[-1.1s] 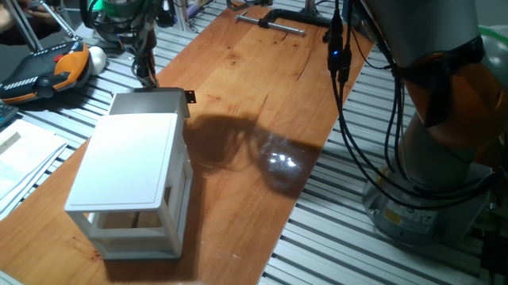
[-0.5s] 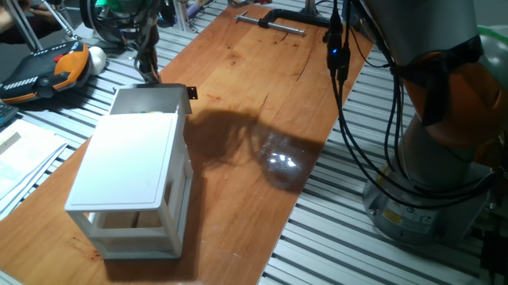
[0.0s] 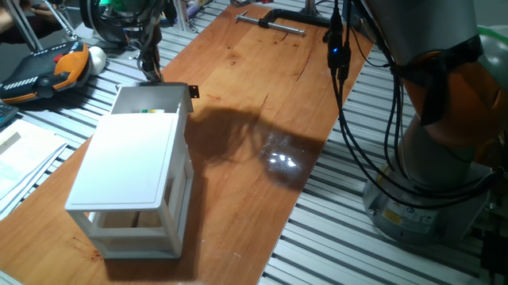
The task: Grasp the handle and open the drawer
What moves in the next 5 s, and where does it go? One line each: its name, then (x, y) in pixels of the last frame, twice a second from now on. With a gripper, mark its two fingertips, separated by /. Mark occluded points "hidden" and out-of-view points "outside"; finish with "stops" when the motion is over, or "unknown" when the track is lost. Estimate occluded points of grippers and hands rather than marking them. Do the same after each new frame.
translucent white plastic drawer: (143, 131) (144, 129) (146, 126) (147, 124) stops
Rubik's cube: (151, 121) (152, 120) (154, 117) (154, 115) stops
gripper: (158, 82)/(158, 83) (160, 81)/(160, 82) (161, 79)/(161, 80) (162, 77)/(162, 78) (163, 76)/(163, 77) (164, 74)/(164, 75) (164, 73)/(164, 76) (164, 69)/(164, 78) (165, 64)/(165, 73) (164, 52)/(165, 59) (165, 43)/(165, 43)

